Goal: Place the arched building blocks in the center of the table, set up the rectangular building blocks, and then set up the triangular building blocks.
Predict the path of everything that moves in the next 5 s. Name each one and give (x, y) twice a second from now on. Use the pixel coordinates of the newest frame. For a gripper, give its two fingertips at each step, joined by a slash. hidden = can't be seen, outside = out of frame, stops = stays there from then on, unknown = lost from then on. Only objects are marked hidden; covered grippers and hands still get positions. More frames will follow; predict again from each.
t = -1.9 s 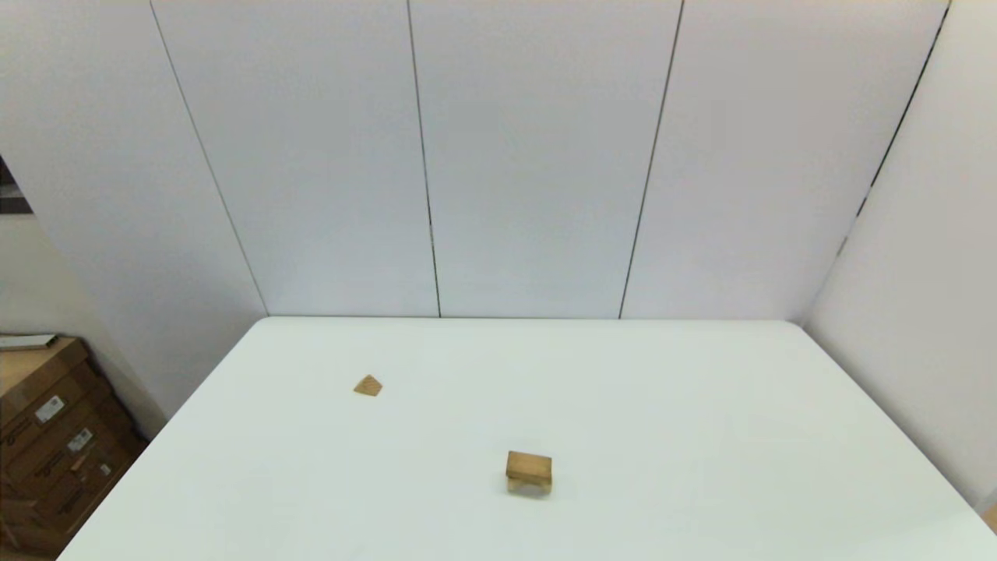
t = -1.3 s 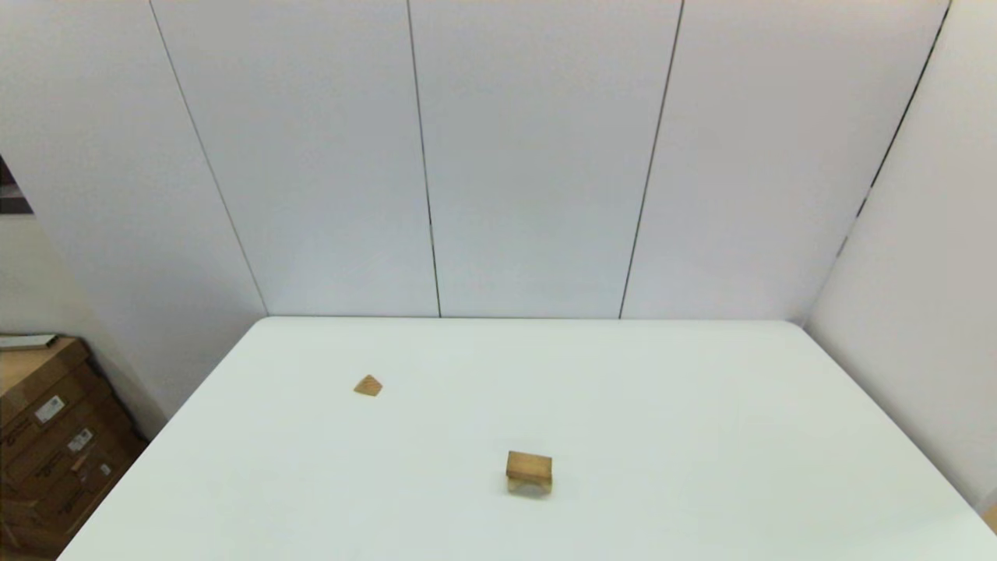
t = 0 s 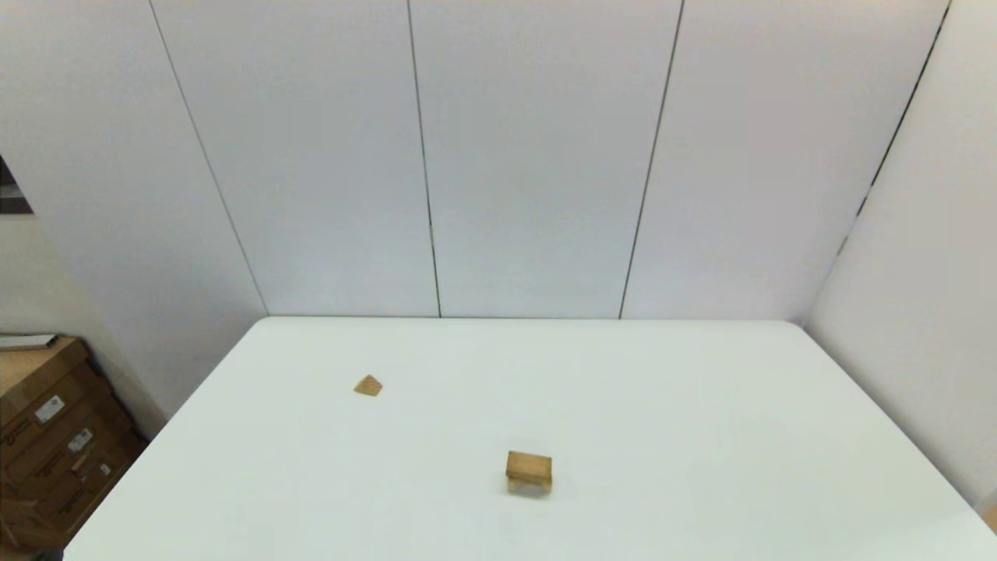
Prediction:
robot's left gripper: outside/(52, 537) (97, 379)/(193, 345) (273, 328)/(339, 284) (314, 359)/(368, 315) (320, 376)/(368, 334) (333, 387)/(377, 346) (333, 397)/(376, 356) (334, 403)/(375, 362) stops

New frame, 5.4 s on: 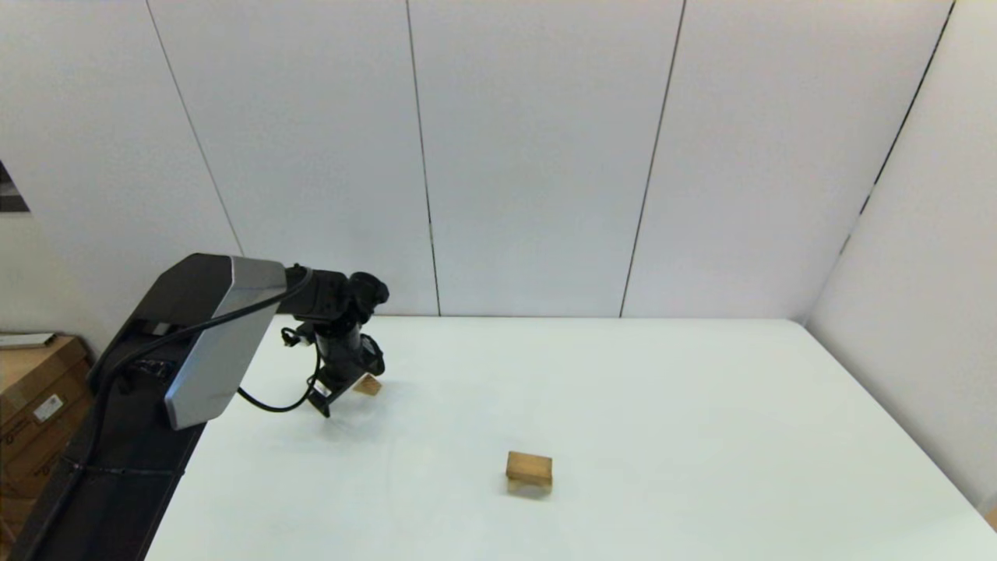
triangular wooden block: (368, 385) (364, 387) (361, 390) (358, 392) (351, 398) (354, 380) (413, 333) (468, 338) (486, 379) (500, 397) (516, 420)
robot's left gripper: (328, 411)/(371, 373) (323, 415)/(367, 378) (318, 415)/(363, 378) (319, 415)/(365, 380) (335, 403)/(352, 391) (341, 394)/(350, 387) (399, 332)/(410, 326) (463, 329)/(476, 332) (472, 374)/(478, 384) (489, 388)/(494, 398) (509, 409)/(512, 421)

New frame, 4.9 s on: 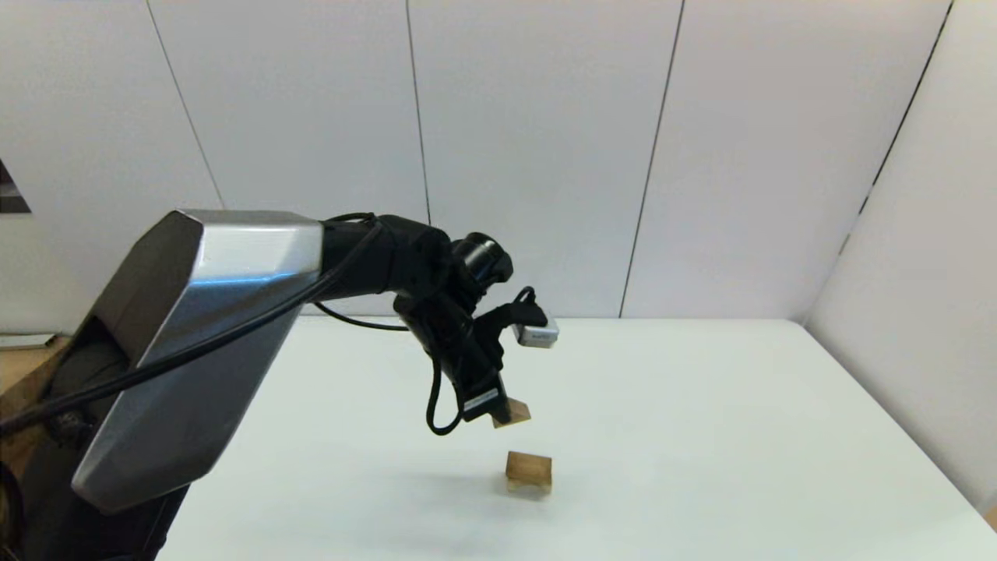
triangular wooden block: (511, 413) (531, 438) (530, 450) (527, 458) stops
robot's left gripper: (501, 404)/(504, 415) (526, 429)/(529, 441) (524, 439)/(527, 452) (521, 446)/(524, 458) (525, 447)/(528, 459) (525, 448)/(527, 460) (523, 447)/(525, 459) (523, 448)/(525, 460) (523, 452)/(525, 464) (522, 446)/(527, 471) (525, 419)/(536, 469)

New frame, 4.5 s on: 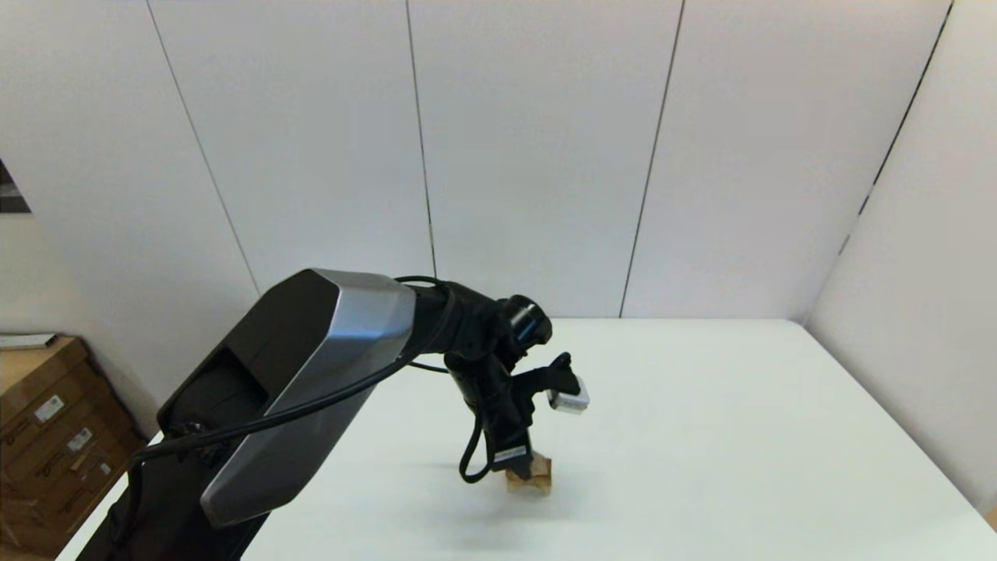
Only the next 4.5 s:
robot's left gripper: (522, 444)/(527, 472) (526, 416)/(536, 466) (491, 327)/(512, 386) (327, 241)/(360, 321) outside outside outside outside outside outside

